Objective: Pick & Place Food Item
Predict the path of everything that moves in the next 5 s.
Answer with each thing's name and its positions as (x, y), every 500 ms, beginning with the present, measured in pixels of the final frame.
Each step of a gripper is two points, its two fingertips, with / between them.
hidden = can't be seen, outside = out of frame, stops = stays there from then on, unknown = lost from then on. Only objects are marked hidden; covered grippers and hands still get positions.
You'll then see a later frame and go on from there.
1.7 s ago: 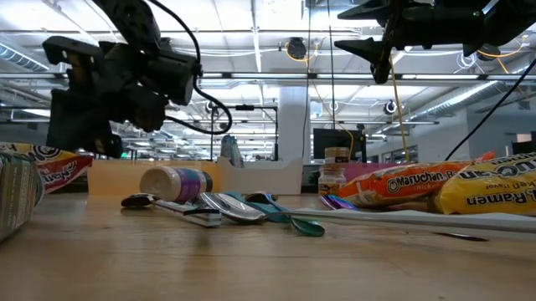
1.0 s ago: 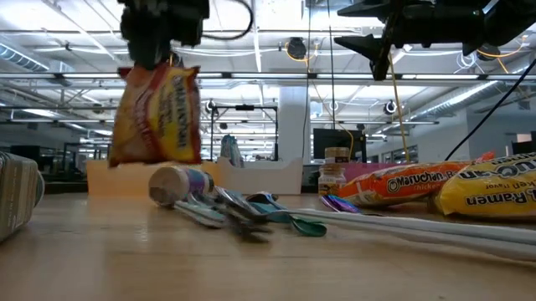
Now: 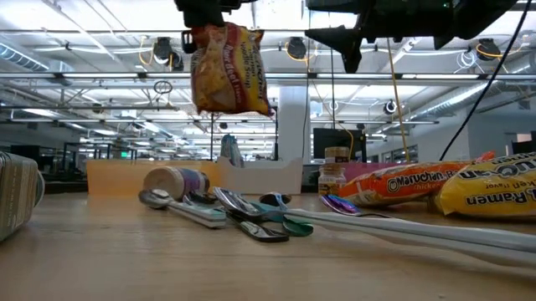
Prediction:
red and yellow ramen packet: (229, 69) (252, 62) (270, 47) (279, 40) (282, 40) (286, 49) (288, 53) (287, 47) stops
robot's left gripper: (221, 28)/(221, 28) (245, 20)/(245, 20) (261, 6)/(261, 6) outside (271, 1)/outside (271, 21)/(273, 4) (288, 13)/outside (276, 26)/(280, 2) (275, 33)/(280, 10) (281, 39)/(285, 20) (283, 30)/(283, 28)
robot's right gripper: (308, 9)/(305, 33) (297, 3)/(292, 28) (295, 7)/(291, 32) (295, 10)/(292, 29) (293, 20)/(293, 20) (294, 26)/(294, 26) (295, 27)/(295, 27) (295, 25)/(295, 25) stops

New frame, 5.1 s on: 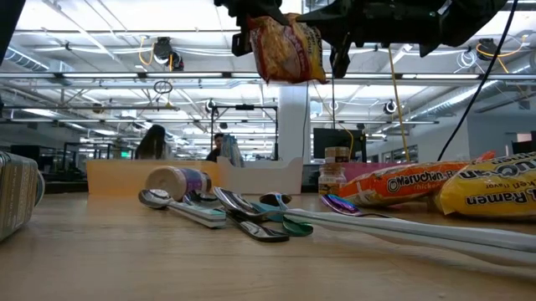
red and yellow ramen packet: (286, 48) (286, 46) (283, 51) (279, 69) (266, 87) (254, 106) (252, 121) (251, 135) (250, 146) (252, 149) (253, 156)
robot's left gripper: (283, 28)/(283, 27) (283, 24)/(283, 23) (282, 28)/(282, 28) (276, 51)/(276, 51) (270, 66)/(270, 66) (253, 92)/(253, 91) (251, 114)/(251, 114) (248, 125)/(248, 125) (245, 131)/(245, 131) (251, 134)/(251, 134) (252, 144)/(252, 144)
robot's right gripper: (297, 22)/(297, 22) (297, 22)/(297, 22) (298, 21)/(297, 38) (312, 21)/(312, 41) (316, 33)/(317, 51) (316, 43)/(318, 61) (317, 49)/(319, 66) (317, 50)/(319, 67) stops

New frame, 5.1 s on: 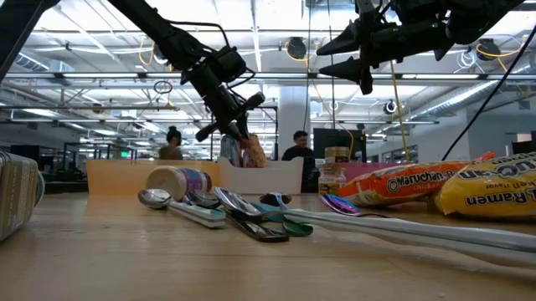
robot's left gripper: (251, 144)/(252, 144) (251, 143)/(252, 142) (252, 142)/(259, 137) (257, 112)/(264, 104) (261, 90)/(266, 81) (262, 100)/(269, 93) (274, 114)/(281, 109) (261, 132)/(268, 130) (261, 119)/(268, 116) (247, 40)/(253, 34) outside
robot's right gripper: (317, 54)/(320, 70) (317, 55)/(320, 71) (317, 55)/(320, 72) (318, 57)/(320, 73) (318, 57)/(321, 74) (318, 64)/(322, 79) (318, 65)/(322, 81) stops

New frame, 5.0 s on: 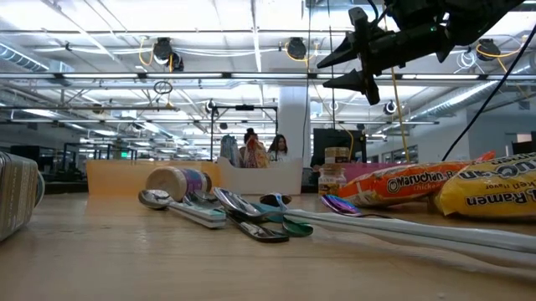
robot's left gripper: outside outside outside outside outside (221, 9)/outside (234, 15)/outside (234, 19)/(233, 3) (192, 64)/(192, 47) (172, 94)/(179, 82) (168, 133)/(178, 126)
robot's right gripper: (318, 67)/(323, 83) (318, 67)/(323, 83) (318, 67)/(323, 83) (318, 67)/(323, 83) (316, 53)/(320, 72) outside outside outside outside/(306, 3) outside/(303, 20) (298, 0)/(300, 22)

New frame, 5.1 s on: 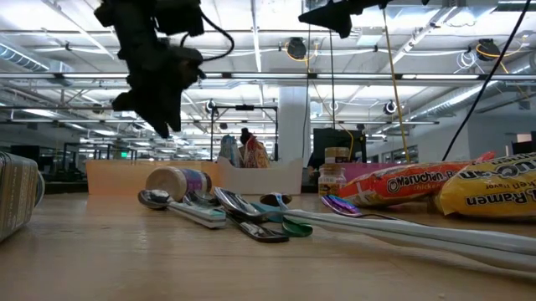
spice jar with purple label: (179, 184) (179, 184) (179, 184) (179, 184) (179, 184) (178, 184) (205, 150) (260, 71) (279, 30) (276, 29) (280, 20)
robot's left gripper: (167, 140)/(178, 134) (152, 153)/(185, 138) (152, 156)/(197, 138) (146, 189)/(189, 179) (145, 203)/(185, 196) (153, 201)/(184, 196) (167, 185)/(192, 177) (263, 77)/(275, 52) (276, 50)/(287, 25) (272, 52)/(282, 27) (276, 48)/(287, 22)
robot's right gripper: outside/(299, 19) outside/(309, 9) outside/(328, 12) outside/(331, 15) outside/(332, 17) outside/(332, 17) outside/(332, 17) outside outside/(308, 6) outside/(295, 7) outside/(288, 17)

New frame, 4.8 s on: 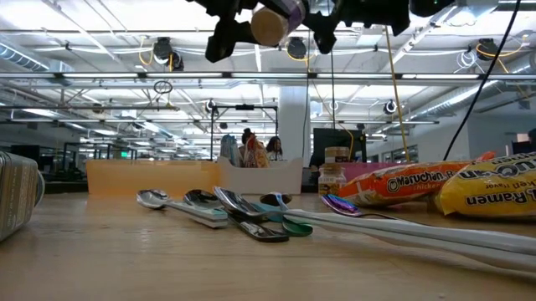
spice jar with purple label: (279, 20) (281, 20) (281, 19) (281, 19) (281, 19) (282, 21) (283, 24) (288, 34) (294, 45) (327, 67) (350, 81)
robot's left gripper: (277, 46)/(287, 20) (279, 45)/(289, 19) (280, 43)/(290, 18) (280, 44)/(289, 19) (279, 44)/(289, 19) (279, 46)/(291, 13) (279, 49)/(292, 5) (255, 47)/(262, 7) (212, 61)/(219, 35) (205, 64)/(213, 42) (202, 67)/(213, 48)
robot's right gripper: outside/(293, 13) outside/(284, 28) outside/(284, 31) outside/(284, 19) outside/(286, 16) outside/(287, 15) outside/(288, 19) (298, 1)/(290, 24) (297, 13)/(295, 30) (325, 48)/(330, 56) (342, 63)/(348, 69)

